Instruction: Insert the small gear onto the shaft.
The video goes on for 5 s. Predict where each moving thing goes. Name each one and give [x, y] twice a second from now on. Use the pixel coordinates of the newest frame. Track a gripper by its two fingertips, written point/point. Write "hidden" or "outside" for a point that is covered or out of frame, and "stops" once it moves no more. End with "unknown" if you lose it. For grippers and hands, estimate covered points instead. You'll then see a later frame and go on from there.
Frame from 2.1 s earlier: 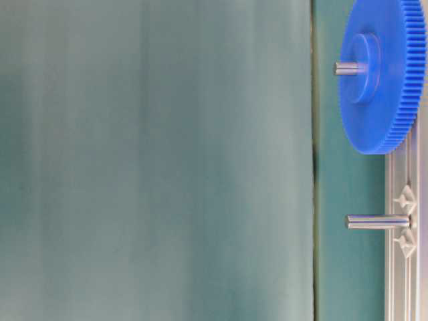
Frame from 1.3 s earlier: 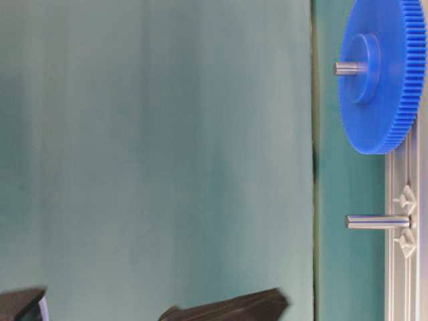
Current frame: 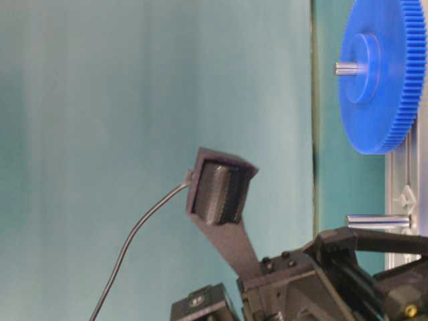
small blue gear: hidden hidden hidden hidden hidden [368, 244] [354, 230] [348, 203] [347, 206] [346, 224] [362, 223]
black robot gripper: outside outside outside outside outside [361, 268]/[343, 243] [351, 243]/[336, 225] [344, 209]/[331, 199] [343, 213]/[330, 202] [345, 234]/[331, 221] [346, 234]/[328, 221]

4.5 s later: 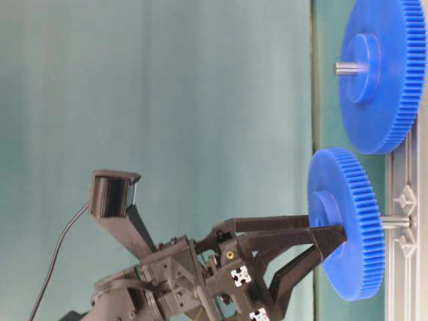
small blue gear: [346, 224] [362, 223] [393, 223] stops
black robot gripper: [345, 234]/[331, 221] [346, 234]/[328, 221] [327, 241]/[301, 228] [275, 247]/[257, 233] [222, 287]/[212, 266] outside outside outside outside outside outside

